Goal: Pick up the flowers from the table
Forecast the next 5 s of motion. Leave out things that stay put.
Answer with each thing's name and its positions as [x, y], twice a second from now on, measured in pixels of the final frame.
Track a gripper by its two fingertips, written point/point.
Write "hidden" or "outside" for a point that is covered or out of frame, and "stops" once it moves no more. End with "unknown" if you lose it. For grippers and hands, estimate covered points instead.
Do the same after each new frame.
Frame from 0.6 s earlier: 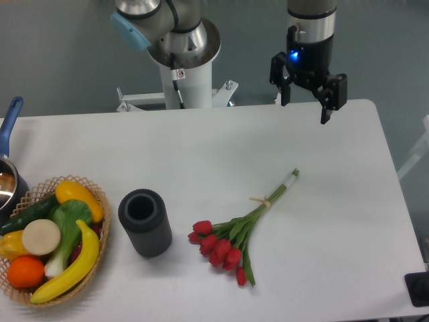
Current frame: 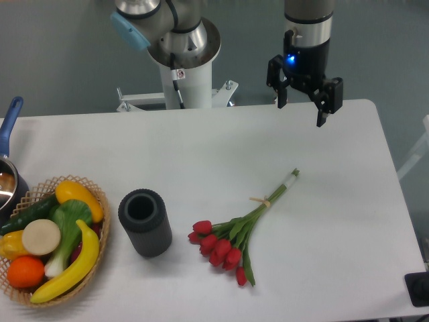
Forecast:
gripper: [319, 124]/[283, 107] [313, 134]/[276, 119] [301, 151]/[262, 138] [281, 183]/[247, 166] [276, 203]/[243, 185] [268, 218]/[238, 199] [267, 230]/[237, 211] [258, 236]/[230, 216] [257, 238]/[229, 218] [250, 238]/[230, 223] [247, 237]/[235, 228]

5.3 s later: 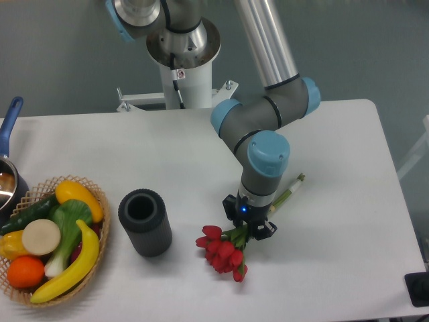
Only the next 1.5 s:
bouquet of red tulips: [243, 233] [247, 233] [239, 232] [236, 228]

